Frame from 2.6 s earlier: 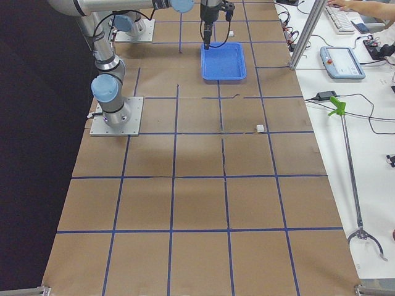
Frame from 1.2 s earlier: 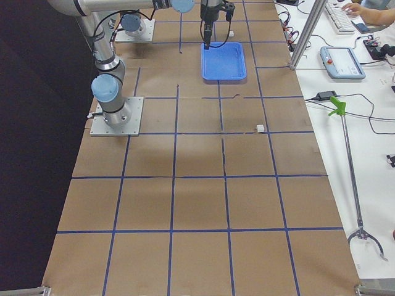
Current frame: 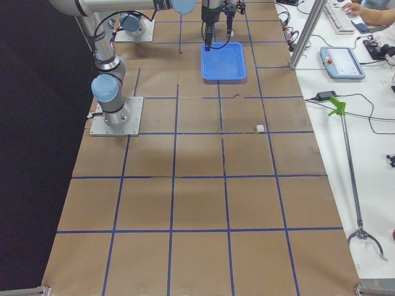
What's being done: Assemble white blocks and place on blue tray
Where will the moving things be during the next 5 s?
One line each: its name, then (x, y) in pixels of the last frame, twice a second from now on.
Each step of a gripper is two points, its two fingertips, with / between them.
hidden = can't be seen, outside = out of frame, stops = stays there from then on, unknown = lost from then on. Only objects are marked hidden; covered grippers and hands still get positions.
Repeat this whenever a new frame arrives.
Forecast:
white block: (231, 34) (231, 34) hidden hidden (226, 43) (224, 48) (222, 55) (221, 57) stops
robot's left gripper: (229, 26)/(229, 34) (231, 31)/(231, 36) (231, 32)/(231, 35) (234, 30)/(233, 33) (230, 42)/(227, 45) (227, 51)/(222, 53) (223, 57)/(218, 58) (223, 59)/(216, 60) (227, 48)/(213, 49) (218, 18)/(203, 18) outside/(202, 2)
robot's right gripper: (209, 39)/(208, 51) (210, 44)/(212, 56) (213, 59)/(220, 73) (227, 77)/(237, 89) (239, 94)/(252, 105) (249, 109)/(266, 115) (258, 119)/(276, 119) (257, 127)/(274, 126) (252, 128)/(268, 127) (252, 128)/(266, 128) (256, 129)/(268, 129)

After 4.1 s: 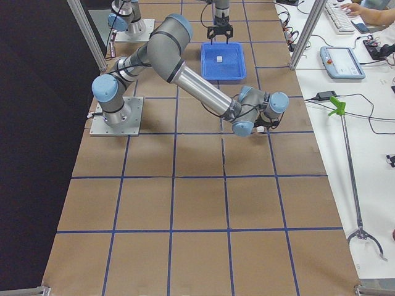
white block: (260, 128) (261, 129) (262, 129) (263, 129) (260, 109) (257, 87) hidden hidden hidden hidden hidden
robot's left gripper: (226, 42)/(212, 43) (216, 12)/(201, 12) outside outside outside stops
robot's right gripper: (250, 128)/(266, 128) (253, 129)/(267, 128) (257, 130)/(266, 129) (260, 129)/(266, 128) (261, 110)/(267, 110) (248, 78)/(255, 78) (236, 60)/(242, 60) (224, 65)/(229, 65) (218, 66)/(223, 66) stops

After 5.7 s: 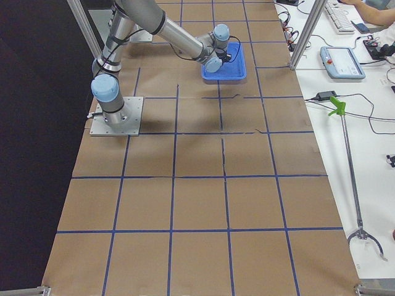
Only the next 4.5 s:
robot's right gripper: (217, 64)/(222, 64) (216, 64)/(222, 64) (215, 63)/(221, 63) (216, 63)/(221, 63) (216, 63)/(221, 63) (216, 63)/(222, 63) (215, 62)/(224, 63) (219, 60)/(233, 63) (223, 62)/(235, 68) (218, 60)/(226, 71)

